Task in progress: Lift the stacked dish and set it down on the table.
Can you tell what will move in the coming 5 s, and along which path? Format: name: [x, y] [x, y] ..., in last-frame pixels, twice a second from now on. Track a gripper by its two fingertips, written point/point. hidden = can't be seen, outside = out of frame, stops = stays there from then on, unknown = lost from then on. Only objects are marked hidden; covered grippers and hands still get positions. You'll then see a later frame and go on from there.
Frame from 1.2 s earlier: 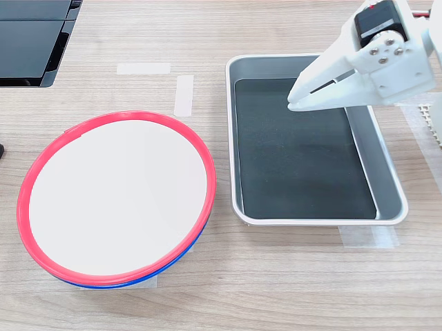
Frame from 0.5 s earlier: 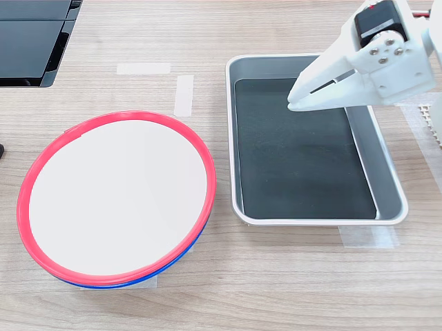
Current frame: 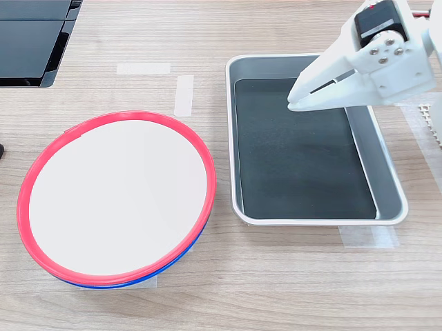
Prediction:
white bowl with red rim: [116, 199] [116, 199] [116, 198] [114, 197] [112, 195] [114, 192] [101, 112] [125, 42] [136, 54] [140, 63] [143, 66]
gripper: [292, 70]/[292, 70] [291, 83]/[294, 87] [240, 102]/[255, 107] [199, 155]/[220, 154] [182, 169]/[203, 168] [179, 179]/[180, 178] [165, 97]/[165, 97] [183, 18]/[183, 18] [185, 57]/[185, 57] [181, 67]/[182, 67] [200, 79]/[203, 80]

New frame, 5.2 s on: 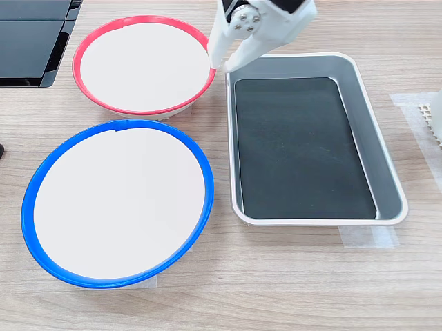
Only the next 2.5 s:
gripper: [209, 69]/[213, 70] [249, 55]/[250, 55] [289, 74]/[289, 74] [293, 76]/[293, 76] stops

